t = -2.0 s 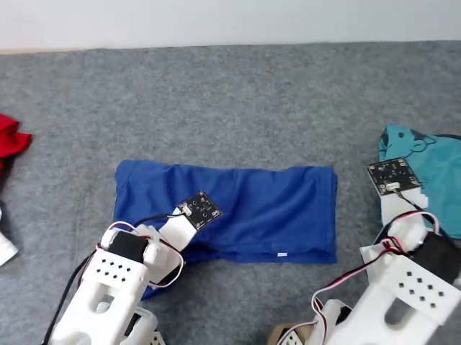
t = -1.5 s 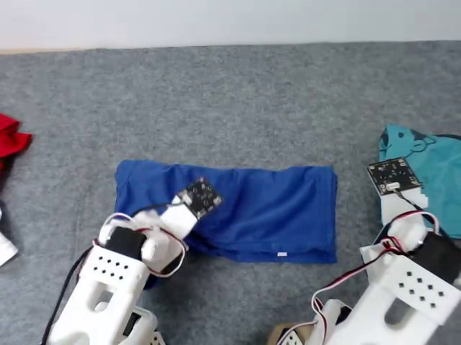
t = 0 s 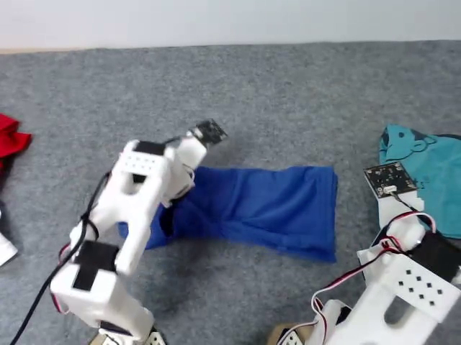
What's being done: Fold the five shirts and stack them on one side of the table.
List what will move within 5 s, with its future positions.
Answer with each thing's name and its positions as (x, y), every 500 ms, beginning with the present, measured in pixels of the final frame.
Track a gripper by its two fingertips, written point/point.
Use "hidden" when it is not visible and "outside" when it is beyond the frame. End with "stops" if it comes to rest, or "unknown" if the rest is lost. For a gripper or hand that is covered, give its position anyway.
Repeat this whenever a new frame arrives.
left gripper: (171, 198)/(174, 197) (172, 181)/(166, 169) (152, 210)/(147, 194) (157, 236)/(153, 220) (162, 261)/(159, 246) (164, 272)/(162, 262) (159, 251)/(158, 247) (148, 222)/(147, 218) (148, 217)/(147, 213) (153, 225)/(152, 221) (144, 210)/(143, 206)
right gripper: (377, 244)/(383, 243) (377, 244)/(383, 243) (377, 244)/(383, 243) (377, 245)/(382, 244) (376, 246)/(382, 245) (375, 247)/(381, 245) (374, 247)/(380, 246) (375, 247)/(381, 245) (372, 244)/(377, 242) (366, 241)/(372, 239) (366, 241)/(372, 239)

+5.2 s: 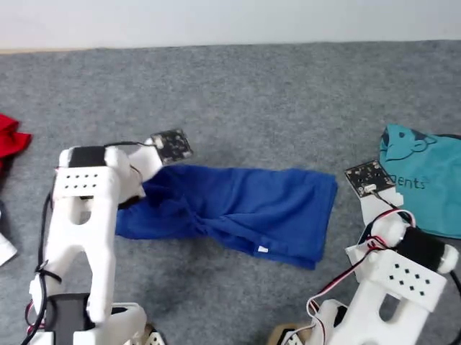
left gripper: (140, 203)/(138, 198) (143, 200)/(138, 192) (135, 185)/(126, 174) (132, 196)/(125, 185) (145, 201)/(141, 192) (167, 195)/(165, 189) (161, 188)/(157, 184) (127, 177)/(121, 174) (65, 162)/(59, 162) stops
right gripper: (366, 241)/(372, 239) (366, 241)/(372, 239) (366, 241)/(372, 239) (365, 241)/(371, 239) (364, 242)/(370, 239) (362, 243)/(368, 241) (343, 241)/(348, 239) (320, 233)/(326, 231) (296, 223)/(302, 220) (288, 233)/(293, 230) (295, 241)/(300, 238)

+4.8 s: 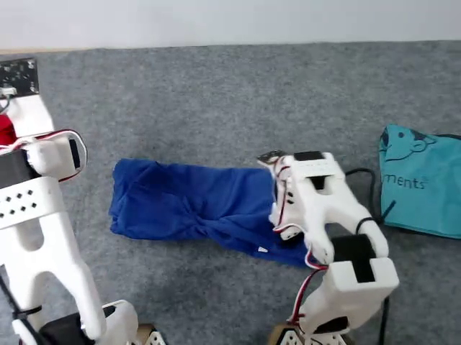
left gripper: (62, 161)/(55, 161) (62, 161)/(56, 161) (63, 161)/(56, 161) (61, 161)/(54, 161) (55, 163)/(48, 163) (55, 164)/(49, 164) (54, 173)/(48, 172) (44, 205)/(38, 203) (48, 232)/(42, 229) (41, 238)/(36, 235) (35, 245)/(29, 242)
right gripper: (290, 242)/(295, 239) (303, 239)/(308, 237) (307, 237)/(312, 235) (282, 240)/(288, 237) (292, 243)/(298, 241) (289, 234)/(295, 231) (298, 221)/(304, 218) (341, 211)/(354, 209) (330, 216)/(354, 218) (324, 219)/(343, 218) (318, 221)/(331, 219)

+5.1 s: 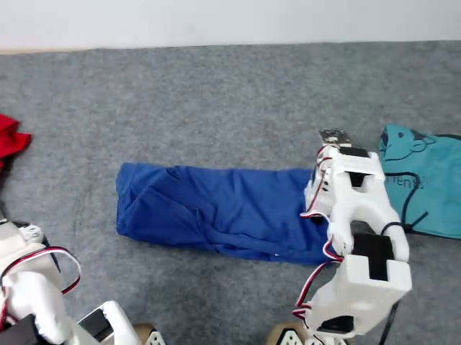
blue shirt: (231, 211) (226, 211) (215, 209) (193, 207) (176, 204) (169, 201) stops
left gripper: (34, 246)/(28, 243) (35, 244)/(29, 242) (36, 245)/(30, 242) (40, 251)/(34, 249) (47, 259)/(40, 258) (53, 265)/(46, 265) (53, 265)/(47, 265) (53, 263)/(46, 264) (50, 254)/(44, 255) stops
right gripper: (317, 221)/(328, 219) (310, 213)/(318, 211) (287, 197)/(291, 195) (217, 192)/(222, 189) (159, 190)/(164, 186) (126, 191)/(132, 185) (119, 187)/(130, 175) (155, 185)/(164, 177) (151, 225)/(157, 221) (151, 210)/(156, 206) (150, 195)/(155, 191)

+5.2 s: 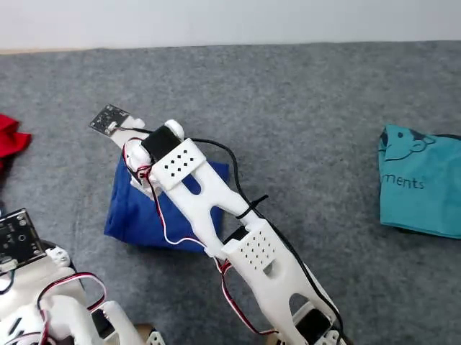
blue shirt: (167, 201) (167, 201) (167, 201) (167, 201) (167, 200) (168, 200) (169, 199) (182, 195) (215, 186) (233, 176) (229, 165)
right gripper: (150, 189)/(155, 185) (182, 171)/(189, 166) (221, 168)/(231, 163) (217, 203)/(239, 193) (202, 198)/(228, 186) (200, 206)/(217, 197) (200, 210)/(207, 205) (215, 199)/(220, 196) (253, 178)/(258, 174) (276, 165)/(279, 161) (269, 153)/(271, 148)

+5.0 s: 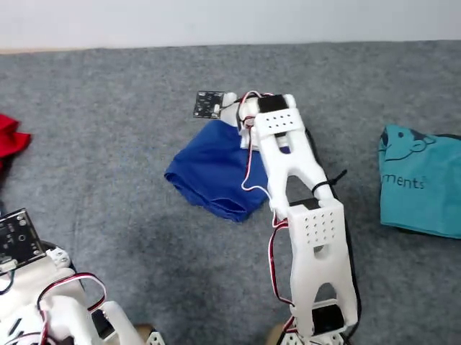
right gripper: (269, 153)/(271, 148) (256, 139)/(265, 127) (264, 129)/(278, 121) (290, 135)/(303, 132) (276, 150)/(295, 148) (262, 165)/(287, 165) (250, 177)/(278, 178) (248, 179)/(264, 182) (249, 179)/(256, 180) (249, 181)/(255, 182) (249, 183)/(254, 183)

